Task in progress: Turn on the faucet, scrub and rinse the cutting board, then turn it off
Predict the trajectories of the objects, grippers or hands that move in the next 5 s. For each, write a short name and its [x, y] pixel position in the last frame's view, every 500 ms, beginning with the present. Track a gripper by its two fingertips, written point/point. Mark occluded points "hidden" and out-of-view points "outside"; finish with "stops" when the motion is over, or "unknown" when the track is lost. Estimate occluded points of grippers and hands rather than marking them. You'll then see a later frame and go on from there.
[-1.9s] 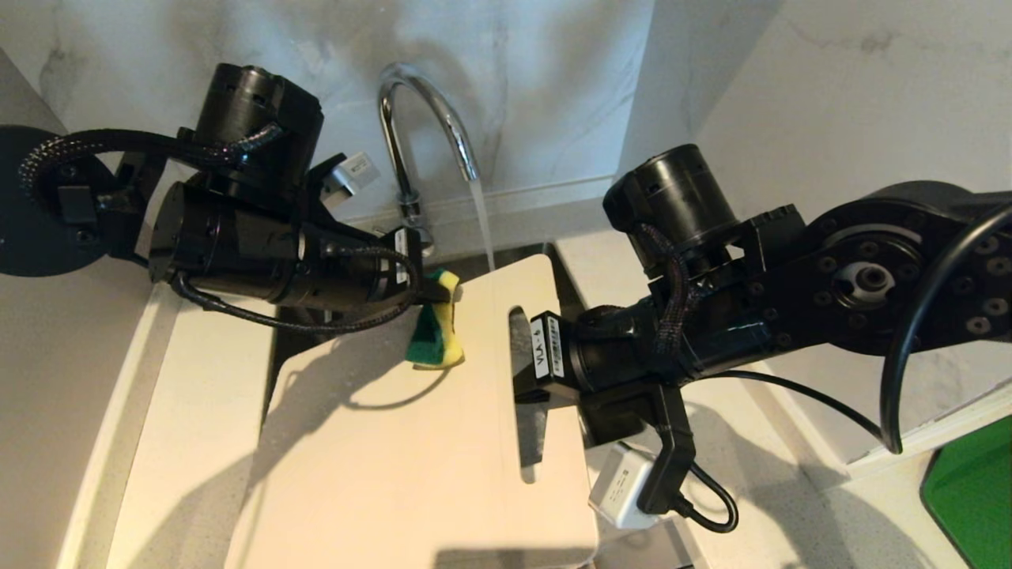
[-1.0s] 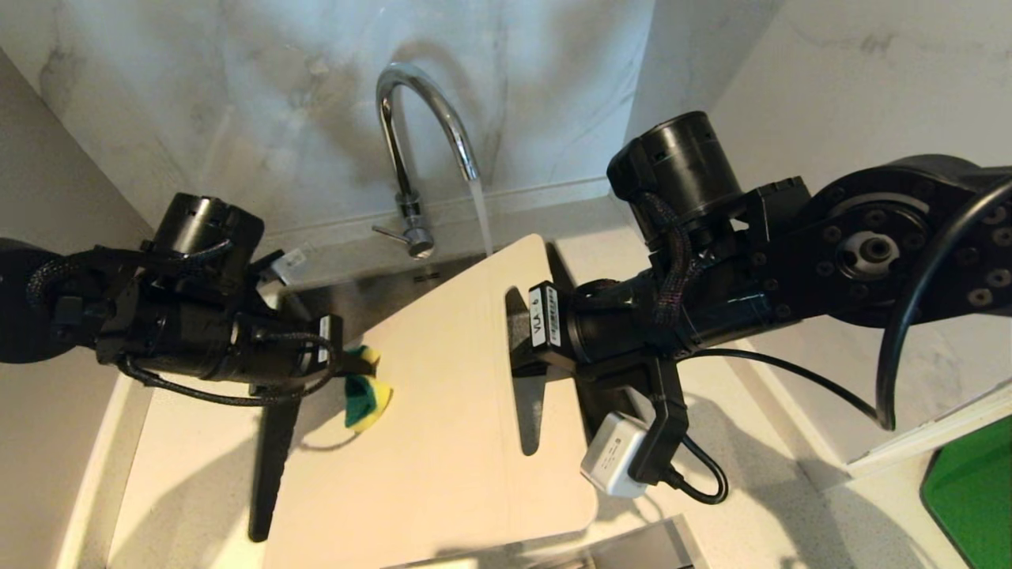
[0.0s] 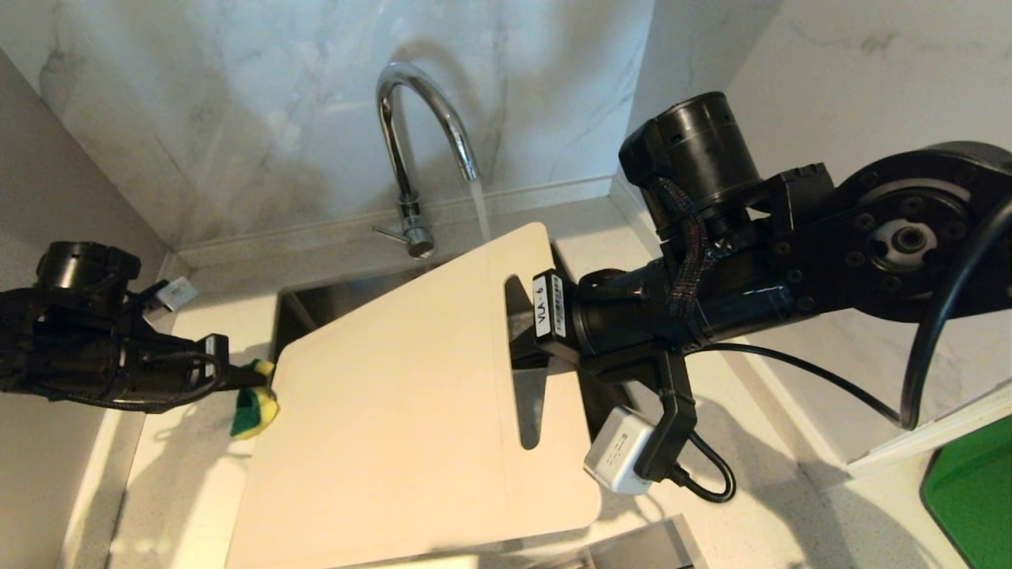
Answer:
cream cutting board: [417, 409] [413, 411] [426, 406] [442, 400] [456, 395] [460, 392] [455, 387] [448, 386] [440, 385] [443, 382] [457, 379]
yellow and green sponge: [255, 400] [258, 327] [338, 358] [388, 396] [413, 428] [373, 463] [296, 473] [299, 426] [314, 371] [336, 369] [365, 429]
robot's left gripper: [257, 385]/[258, 384] [252, 313]/[254, 312] [355, 316]/[357, 315] [394, 373]/[396, 373] [419, 407]/[421, 407] [378, 450]/[380, 450] [298, 454]/[300, 454] [248, 437]/[249, 436] [268, 348]/[270, 347] [398, 366]/[400, 365] [427, 435]/[429, 436]
robot's right gripper: [510, 360]/[503, 358] [511, 364]/[504, 361] [515, 362]/[509, 359] [534, 354]/[528, 351] [535, 348]/[529, 344] [534, 345]/[528, 342] [530, 338]/[524, 335] stops

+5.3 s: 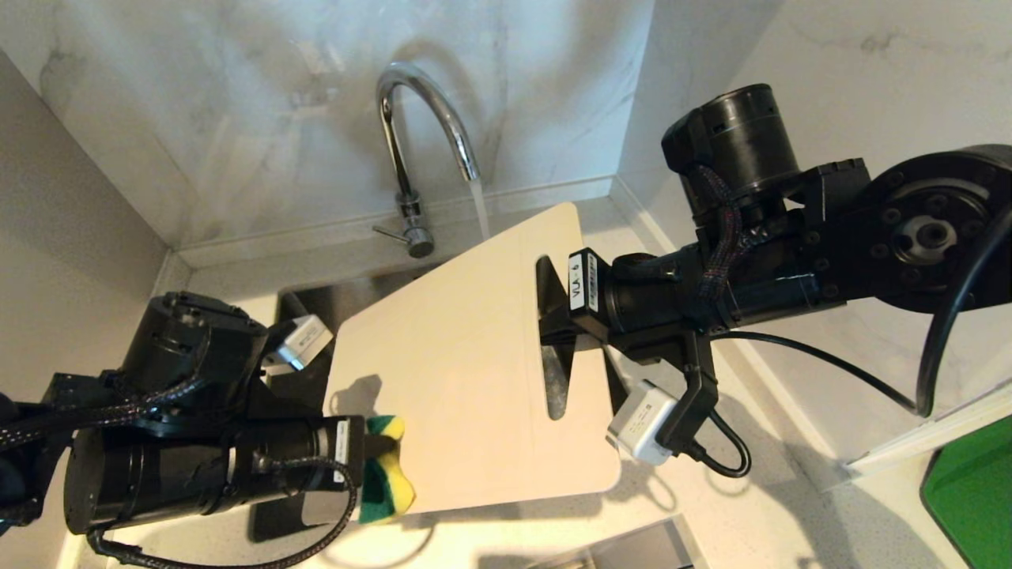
cream cutting board: [466, 376] [466, 372] [452, 372] [442, 372] [442, 372] [445, 374] [450, 373] [458, 371] [460, 373] [442, 376] [435, 375]
yellow and green sponge: [384, 469] [313, 501] [266, 476] [229, 413] [232, 337] [326, 302] [374, 307] [365, 337] [315, 368] [267, 360] [232, 337]
robot's left gripper: [383, 447]/[385, 447] [315, 486]/[317, 486] [253, 470]/[254, 470] [235, 385]/[237, 384] [212, 313]/[213, 312] [318, 268]/[320, 267] [395, 290]/[397, 289] [359, 329]/[360, 328] [308, 355]/[310, 354] [265, 347]/[266, 346] [235, 324]/[236, 323]

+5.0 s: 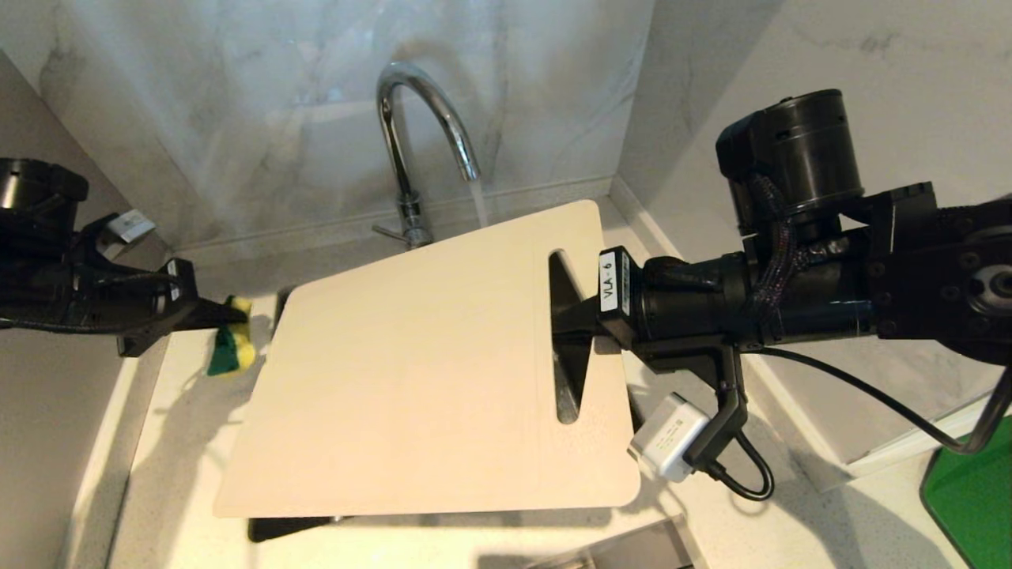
cream cutting board: [435, 375] [434, 370] [427, 340] [425, 303] [443, 278] [494, 254] [544, 243] [584, 228] [613, 215] [625, 196] [706, 190]
yellow and green sponge: [232, 337] [204, 340] [179, 368] [158, 399] [150, 414] [150, 413] [154, 414] [159, 413] [163, 413] [168, 414] [176, 406]
robot's left gripper: [235, 324]/[236, 323] [209, 324]/[211, 323] [190, 353]/[192, 352] [172, 382]/[175, 382] [162, 394]/[164, 394] [163, 394]/[166, 394] [166, 397]/[169, 396] [171, 393]/[173, 393] [175, 395]/[177, 395] [180, 396]/[182, 395] [187, 389]/[190, 388]
robot's right gripper: [547, 335]/[542, 331] [551, 330]/[545, 326] [558, 307]/[553, 302] [567, 273]/[563, 266] [592, 260]/[588, 253] [635, 244]/[633, 236] [673, 244]/[672, 235] [719, 242]/[718, 233] [731, 231]/[730, 221] [751, 213]/[752, 202] [819, 218]/[821, 206]

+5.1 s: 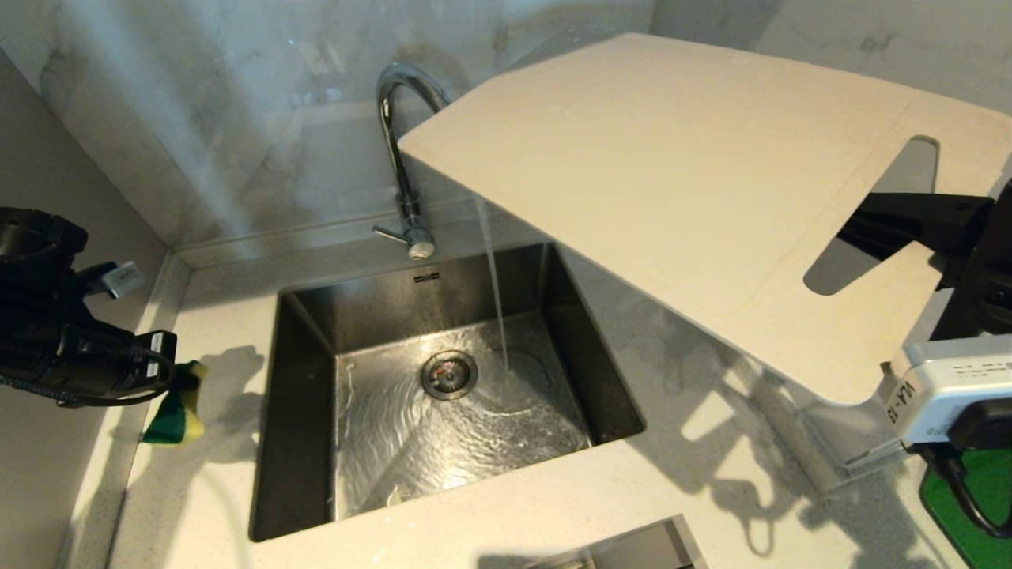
cream cutting board: [716, 190] [770, 198] [773, 275] [765, 320] [753, 383] [732, 394] [715, 395] [719, 382] [719, 352] [705, 354] [694, 379]
yellow and green sponge: [177, 405] [183, 404] [196, 400] [200, 399] [205, 400] [216, 402] [227, 403] [234, 405] stops
robot's left gripper: [188, 388]/[190, 387] [194, 388]/[196, 387] [206, 383]/[208, 382] [209, 381]/[211, 380] [214, 382]/[216, 382] [225, 383]/[227, 383] [235, 386]/[237, 386] [240, 389]/[242, 389] stops
robot's right gripper: [829, 218]/[831, 207] [883, 239]/[886, 227] [886, 321]/[888, 310] [838, 366]/[839, 356] [813, 424]/[813, 415] [789, 463]/[788, 452] [765, 479]/[763, 467] [763, 454]/[760, 442] [764, 399]/[762, 389] [748, 398]/[746, 389] [741, 433]/[739, 424]

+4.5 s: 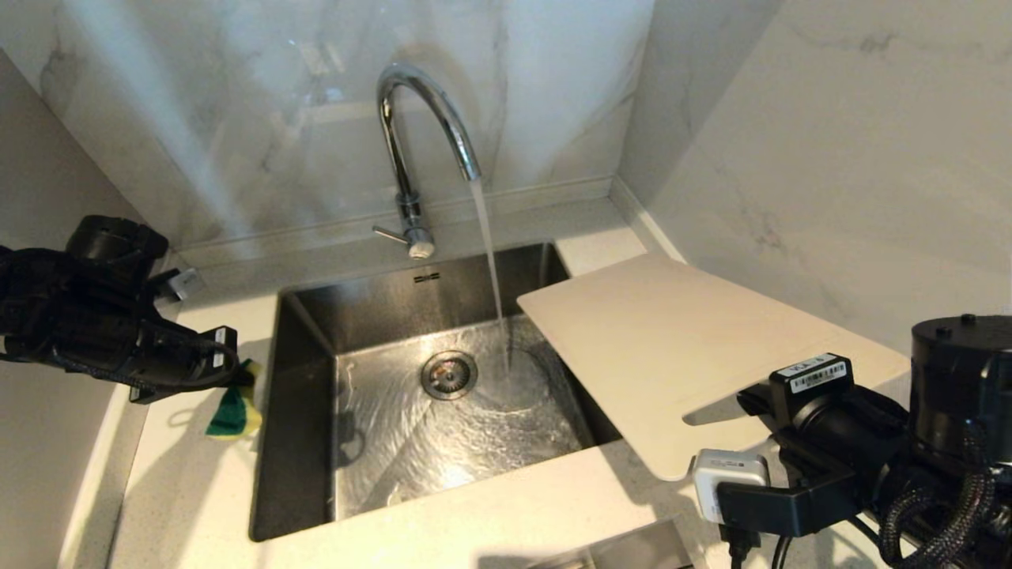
cream cutting board: [704, 354] [693, 381] [684, 400] [668, 412] [660, 425] [655, 438] [652, 449] [640, 453] stops
yellow and green sponge: [237, 401] [239, 400] [240, 400] [245, 399] [250, 400] [254, 402] [258, 400] [262, 396] [265, 397] stops
robot's left gripper: [243, 385]/[245, 384] [244, 385]/[246, 384] [245, 383]/[247, 382] [250, 385]/[252, 384] [256, 384]/[257, 384] [259, 386]/[261, 385] [262, 384]/[264, 383] [264, 382]/[266, 381] [268, 383]/[270, 382] stops
robot's right gripper: [747, 398]/[745, 390] [743, 436]/[740, 427] [751, 480]/[748, 469] [722, 519]/[718, 505] [707, 549]/[704, 533] outside/[697, 557] outside outside outside stops

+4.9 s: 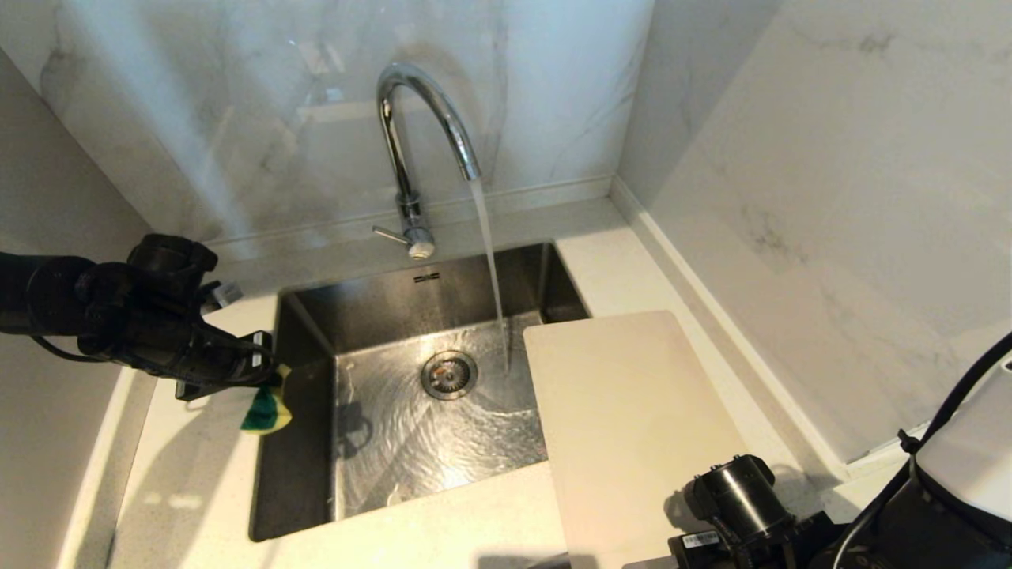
cream cutting board: [639, 458] [638, 446] [637, 436] stops
yellow and green sponge: [269, 400] [271, 397] [272, 390] [271, 383] [264, 383] [246, 388] [229, 392] [225, 395] [226, 401] stops
robot's left gripper: [272, 385]/[273, 384] [272, 382]/[274, 382] [278, 375]/[279, 374] [275, 365]/[277, 364] [272, 364]/[273, 363] [255, 373]/[257, 373] [234, 375]/[236, 374] [233, 378]/[235, 377] [233, 383]/[235, 382] stops
robot's right gripper: outside outside outside/[653, 544] outside/[666, 548] outside/[664, 529] [645, 520]/[647, 498] [662, 423]/[663, 421] [777, 312]/[779, 311] [862, 342]/[863, 341] [952, 466]/[954, 466] outside

